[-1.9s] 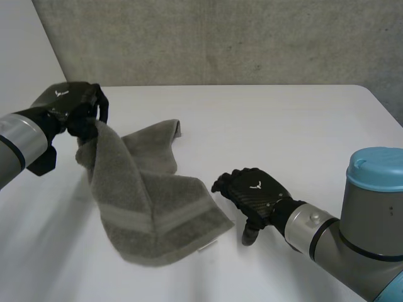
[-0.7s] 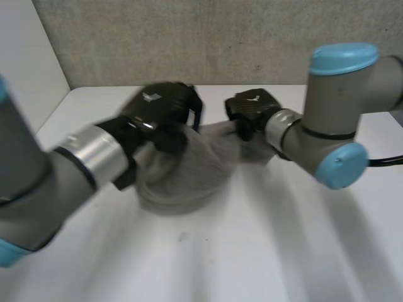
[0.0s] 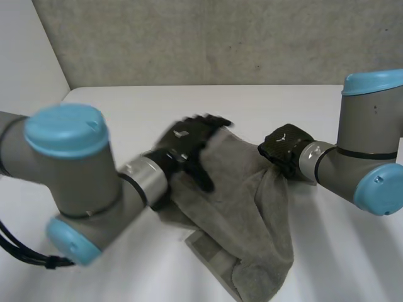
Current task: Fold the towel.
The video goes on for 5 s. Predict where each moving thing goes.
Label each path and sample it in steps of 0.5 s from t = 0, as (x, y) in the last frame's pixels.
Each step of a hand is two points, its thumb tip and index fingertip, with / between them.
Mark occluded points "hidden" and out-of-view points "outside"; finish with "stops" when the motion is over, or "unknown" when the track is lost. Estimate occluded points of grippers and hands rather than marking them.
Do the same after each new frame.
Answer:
gray towel: (235, 205) (235, 205) (229, 180) (221, 176) (213, 239) (213, 239) (213, 239) (211, 238) (208, 100) (208, 134) (211, 158)
left robot hand: (210, 189)/(230, 123) (166, 197)/(183, 157) (147, 171)/(162, 146) (138, 173)/(157, 148) (159, 252)/(195, 191) (157, 216)/(175, 183) (155, 219)/(172, 193) (154, 200)/(168, 184) (122, 71)/(129, 46) (129, 132)/(139, 115) (120, 170)/(131, 155)
right robot hand: (285, 173)/(263, 154) (294, 179)/(273, 159) (299, 142)/(278, 122) (298, 128)/(277, 108) (281, 185)/(256, 170) (279, 185)/(254, 168) (277, 187)/(252, 170) (277, 187)/(252, 171) (296, 51)/(284, 36) (274, 141)/(254, 126) (278, 175)/(256, 133)

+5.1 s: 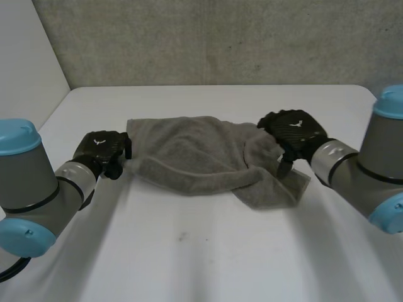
gray towel: (212, 159) (212, 159) (206, 160) (199, 161) (195, 163) (196, 163) (198, 148) (201, 115) (205, 82) (195, 121) (196, 143)
left robot hand: (117, 174)/(128, 159) (111, 171)/(122, 156) (108, 190)/(122, 151) (111, 198)/(126, 154) (116, 204)/(133, 171) (114, 210)/(131, 185) (110, 168)/(122, 156) (96, 94)/(106, 81) (82, 19)/(91, 6) (94, 123)/(103, 113) (80, 153)/(88, 141)
right robot hand: (281, 176)/(258, 126) (291, 211)/(275, 165) (303, 193)/(286, 161) (311, 187)/(292, 164) (312, 197)/(290, 172) (313, 196)/(291, 171) (316, 161)/(295, 139) (318, 84)/(302, 70) (321, 8)/(309, 1) (285, 147)/(262, 130) (289, 183)/(273, 163)

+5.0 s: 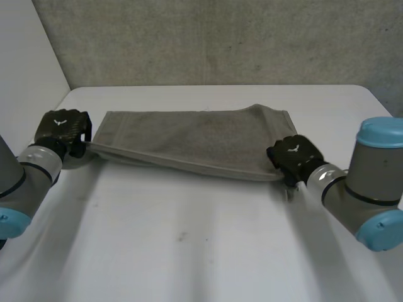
gray towel: (196, 143) (198, 146) (203, 160) (208, 173) (211, 176) (211, 167) (212, 170) (212, 170) (212, 170) (237, 173) (262, 176)
left robot hand: (80, 153)/(88, 141) (76, 152)/(83, 140) (84, 160)/(94, 147) (92, 168)/(104, 153) (104, 163)/(116, 148) (120, 146)/(130, 128) (125, 153)/(141, 110) (113, 155)/(127, 101) (113, 169)/(123, 111) stops
right robot hand: (289, 183)/(273, 163) (304, 181)/(293, 169) (319, 175)/(305, 160) (334, 168)/(316, 152) (332, 154)/(313, 137) (310, 134)/(295, 115) (315, 135)/(296, 101) (329, 140)/(309, 93) (336, 193)/(318, 164) (332, 152)/(314, 125) (328, 112)/(309, 86)

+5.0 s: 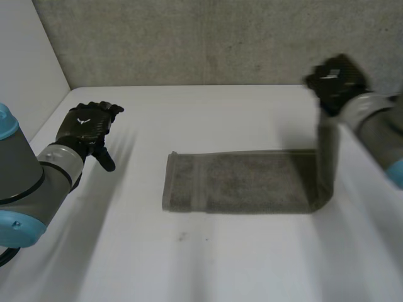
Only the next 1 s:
gray towel: (262, 176) (228, 181) (227, 181)
right robot hand: (328, 112)/(309, 86) (169, 203)/(151, 190) (293, 211)/(274, 182)

